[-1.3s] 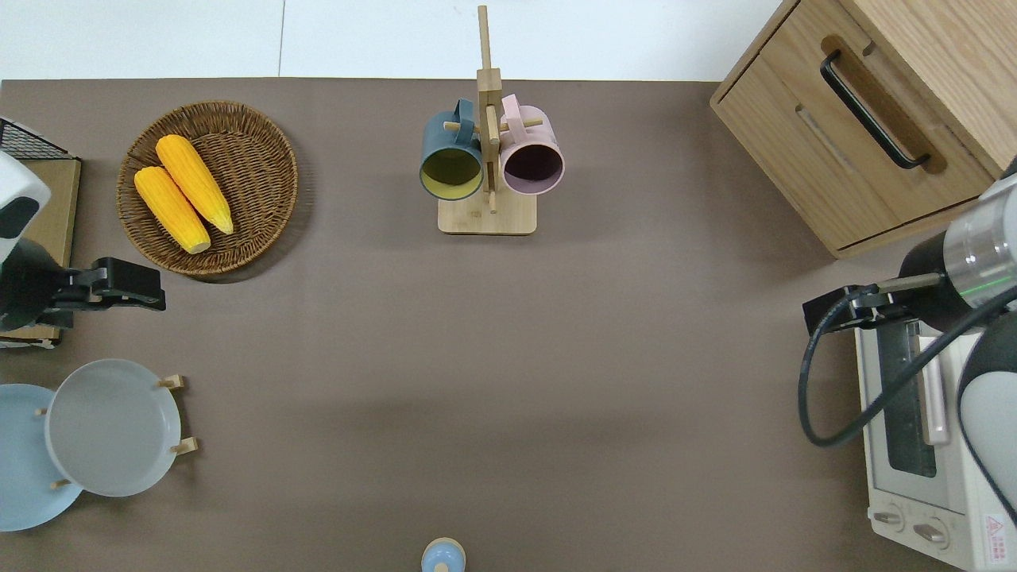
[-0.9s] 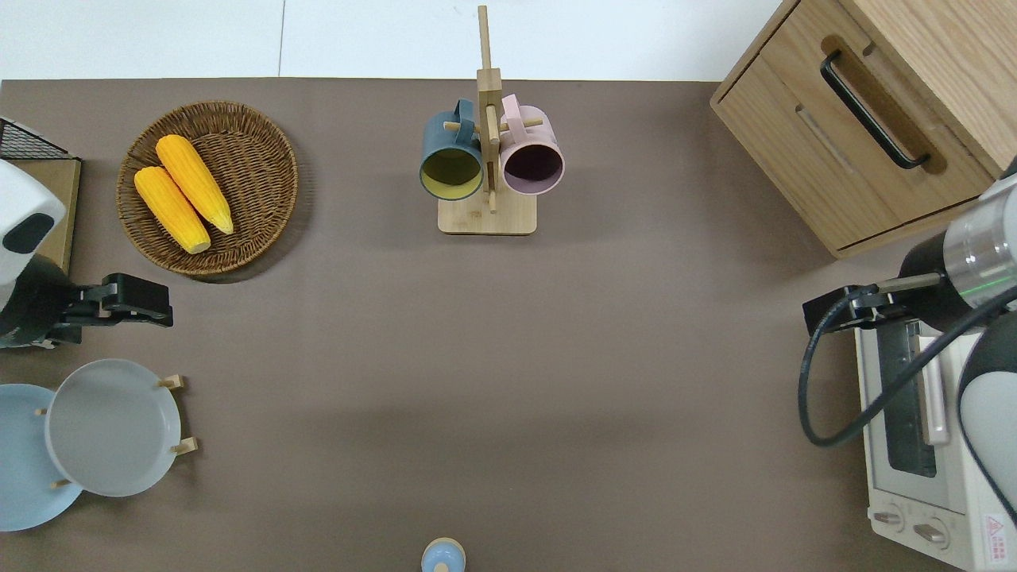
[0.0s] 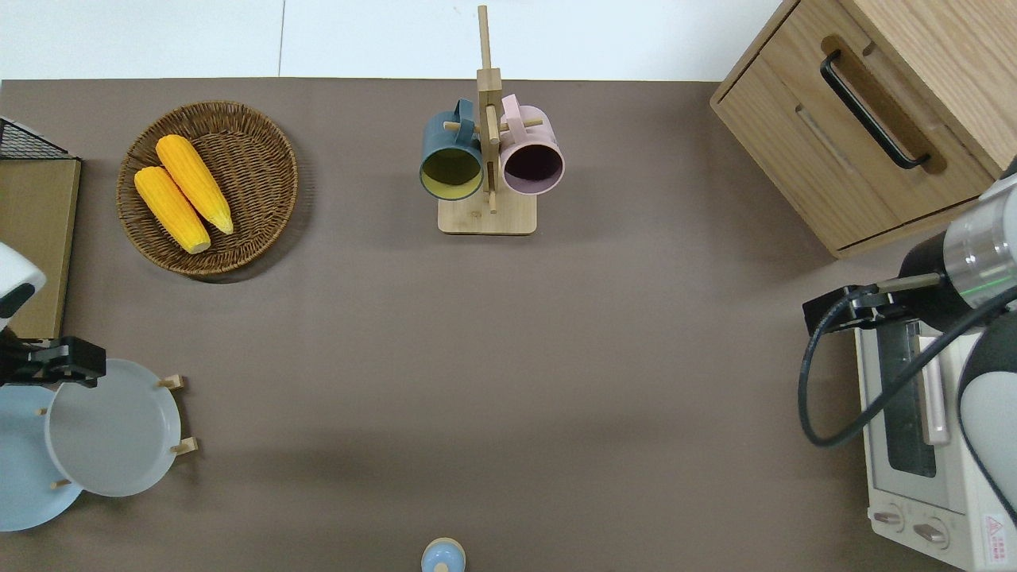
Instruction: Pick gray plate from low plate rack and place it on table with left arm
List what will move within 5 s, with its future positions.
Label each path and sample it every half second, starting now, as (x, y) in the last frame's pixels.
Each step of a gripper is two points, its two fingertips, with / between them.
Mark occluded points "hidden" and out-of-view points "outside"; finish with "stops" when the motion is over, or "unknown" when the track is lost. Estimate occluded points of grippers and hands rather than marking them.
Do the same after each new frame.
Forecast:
gray plate: (113, 427) (113, 427) (113, 427) (113, 426) (114, 425) (107, 420) (74, 423) (91, 417) (189, 399) (289, 385) (335, 383)
robot's left gripper: (89, 381)/outside (74, 410)/outside (108, 427)/(29, 447) (88, 438)/(71, 442) (88, 437)/(73, 441) (82, 429)/(74, 431) (42, 436)/(33, 437) (23, 437)/(15, 439) (173, 399)/(167, 402) (264, 383)/(259, 385) (322, 381)/(317, 383)

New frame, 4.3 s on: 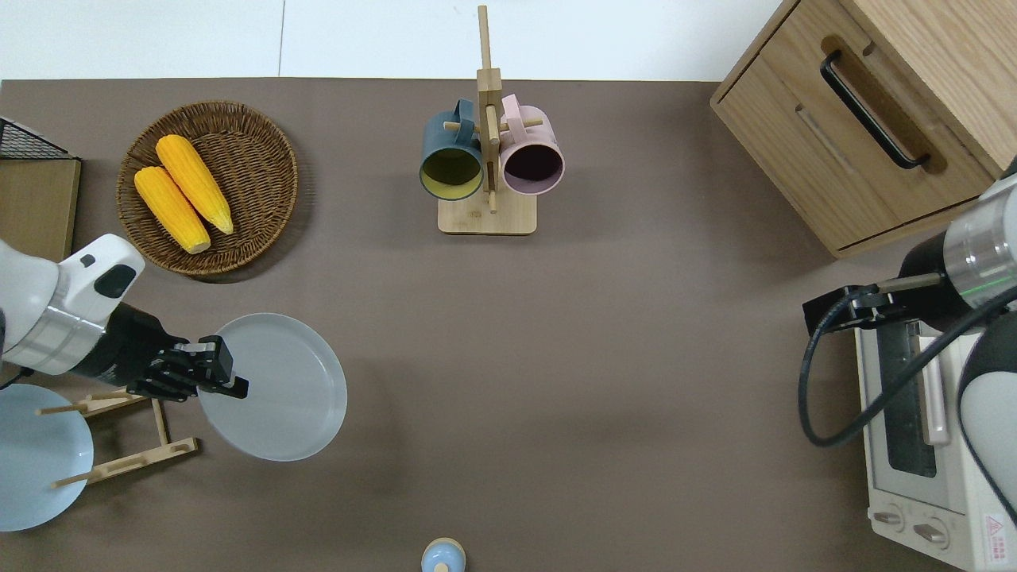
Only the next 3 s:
gray plate: (273, 386) (320, 384) (354, 381) (365, 377) (370, 374) stops
robot's left gripper: (243, 390)/(238, 392) (312, 377)/(307, 379) (328, 381)/(322, 383) (335, 376)/(300, 385) (302, 358)/(247, 367) (242, 328)/(171, 334) (183, 299)/(99, 305)

